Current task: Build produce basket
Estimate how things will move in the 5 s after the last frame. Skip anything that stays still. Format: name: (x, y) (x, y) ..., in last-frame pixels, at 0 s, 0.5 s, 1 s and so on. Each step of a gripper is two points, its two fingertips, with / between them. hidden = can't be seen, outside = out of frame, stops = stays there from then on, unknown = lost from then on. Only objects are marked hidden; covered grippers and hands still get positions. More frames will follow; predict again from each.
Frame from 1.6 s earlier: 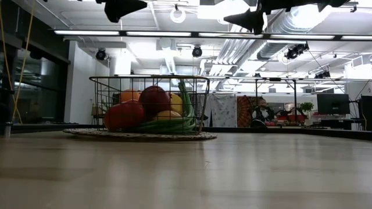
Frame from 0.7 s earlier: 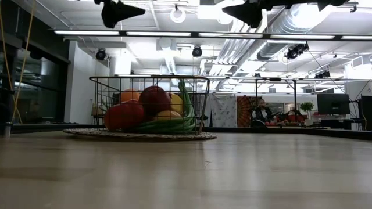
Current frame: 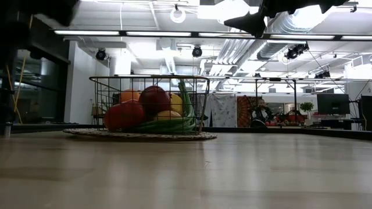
yellow banana: hidden hidden hidden hidden (34, 37) (136, 2) (158, 6) (160, 9) (166, 28) (175, 52) (186, 80)
robot's left gripper: (8, 68)/(8, 28) outside outside outside (39, 66)/(32, 51) outside outside outside (167, 1)/outside (183, 52)/(184, 47) (176, 49)/(178, 42)
robot's right gripper: outside/(224, 24) (226, 2)/(224, 29) (226, 9)/(225, 34) (227, 10)/(226, 35) (226, 10)/(226, 36) outside/(223, 25) outside/(222, 20) stops

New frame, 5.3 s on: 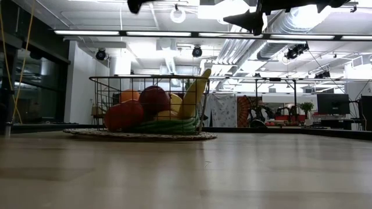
robot's left gripper: (165, 2)/outside outside outside outside (144, 4)/outside (43, 49)/(44, 22) outside outside outside outside outside
robot's right gripper: outside/(222, 20) outside/(222, 18) outside/(222, 18) outside/(222, 18) outside/(222, 19) outside/(223, 23) outside/(223, 25) outside/(223, 26) (223, 1)/(224, 28) (223, 5)/(225, 31) (223, 4)/(225, 31)

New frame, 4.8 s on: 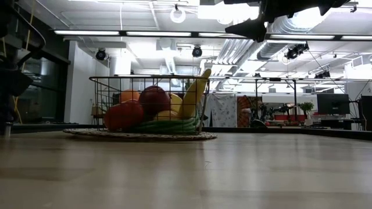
dark purple eggplant: hidden hidden hidden hidden (49, 39) (99, 15) (126, 1) (136, 5) (147, 11) (150, 23) (143, 54)
robot's left gripper: outside outside outside outside (17, 85)/(11, 73) (132, 5)/outside outside outside outside (157, 11)/(157, 3) (163, 47)/(161, 44)

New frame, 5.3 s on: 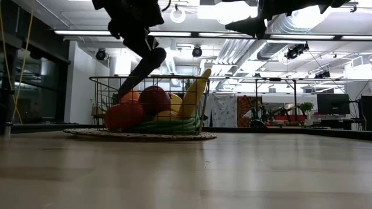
dark purple eggplant: (142, 71) (138, 95) (149, 102) stops
robot's left gripper: (159, 66)/(156, 64) (163, 67)/(158, 63) (172, 9)/outside outside outside outside outside outside (102, 7)/(102, 7) (93, 19)/(93, 19) (93, 25)/(93, 25)
robot's right gripper: (221, 2)/(224, 28) (221, 3)/(225, 28) (221, 1)/(225, 27) (221, 0)/(224, 25) outside/(224, 22) outside/(223, 21) outside/(223, 22) outside/(223, 22) outside/(223, 22) outside/(224, 23) (233, 3)/(235, 23)

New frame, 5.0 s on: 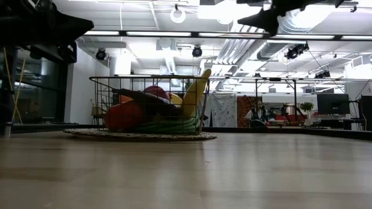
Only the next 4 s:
robot's left gripper: (93, 25)/(93, 25) (93, 25)/(93, 25) (93, 25)/(93, 25) (93, 25)/(93, 25) (93, 25)/(93, 25) (85, 38)/(85, 38) stops
robot's right gripper: (233, 3)/(235, 23) (266, 34)/(266, 35) (283, 39)/(283, 39) (290, 57)/(290, 57) (292, 56)/(292, 56) (293, 50)/(293, 50) stops

